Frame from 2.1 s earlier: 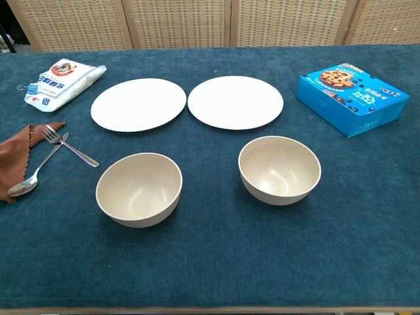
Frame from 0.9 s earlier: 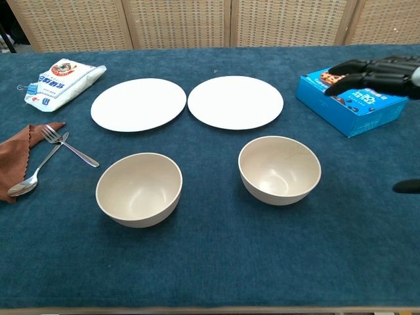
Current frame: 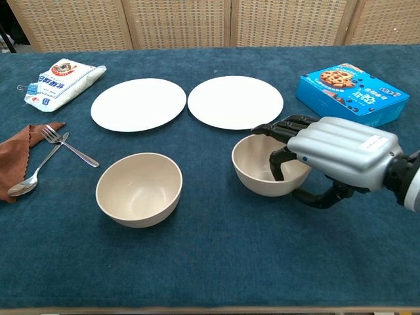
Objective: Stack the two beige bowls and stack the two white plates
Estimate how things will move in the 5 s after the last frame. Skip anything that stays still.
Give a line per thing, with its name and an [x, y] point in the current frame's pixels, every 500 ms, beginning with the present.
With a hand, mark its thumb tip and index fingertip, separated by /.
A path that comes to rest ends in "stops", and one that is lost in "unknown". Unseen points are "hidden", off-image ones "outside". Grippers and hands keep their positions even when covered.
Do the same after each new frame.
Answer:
beige bowl: [272, 164] [237, 158] [175, 144] [142, 153] [139, 167] [141, 179] [141, 180] [141, 181] [139, 181] stops
right robot hand: [294, 192]/[280, 179] [272, 166]/[256, 152] [212, 148]/[192, 129] [177, 156]/[156, 136] [184, 175]/[142, 135] [203, 194]/[133, 124] [232, 216]/[143, 141] [217, 214]/[143, 171] [215, 226]/[144, 192] [217, 232]/[150, 203] [218, 221]/[155, 192]

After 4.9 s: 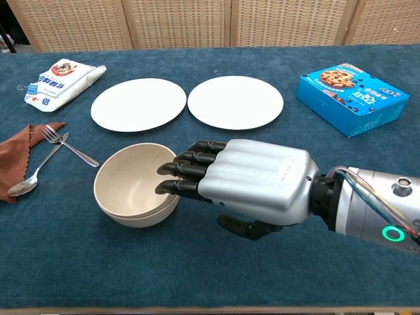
white plate: [138, 104] [138, 104] [138, 104] [138, 104] [138, 104] [138, 104] [138, 104] [141, 102] [143, 97] [144, 79] [149, 64]
left robot hand: outside outside outside outside [29, 126]/[60, 54] [70, 136]/[98, 75] [90, 136]/[112, 92] [107, 128]/[124, 107] [114, 116]/[125, 109] [116, 79]/[124, 74] [126, 49]/[133, 41]
right robot hand: [219, 220]/[156, 191] [220, 203]/[156, 166] [232, 144]/[159, 84] outside outside outside outside outside outside outside outside

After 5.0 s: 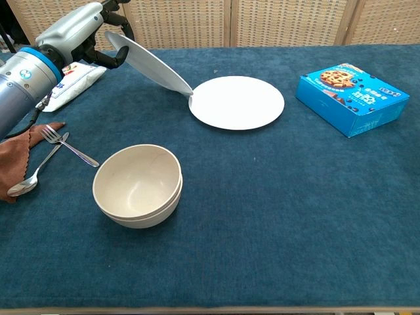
white plate: [149, 64] [198, 36] [250, 35] [256, 63] [236, 73] [224, 96] [220, 104] [220, 104] [221, 104] [228, 104] [232, 103]
white plate: [236, 102] [236, 102] [237, 100] [242, 90] [237, 102] stops
left robot hand: [126, 49]/[133, 41] [173, 2]/[176, 0] [224, 7]/[229, 6] [237, 43]/[245, 34] [211, 68]/[220, 57] [174, 104]/[201, 61] [151, 121]/[191, 70] [135, 133]/[170, 101] [136, 149]/[167, 125] [151, 154]/[181, 132] [167, 146]/[191, 125]

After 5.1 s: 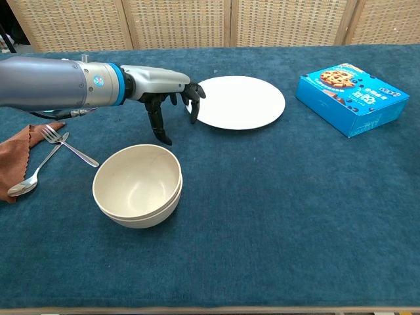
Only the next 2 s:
left robot hand: [171, 144]/[192, 123] [179, 141]/[200, 119] [191, 135]/[209, 111] [184, 110]/[208, 69] [90, 74]/[118, 10]

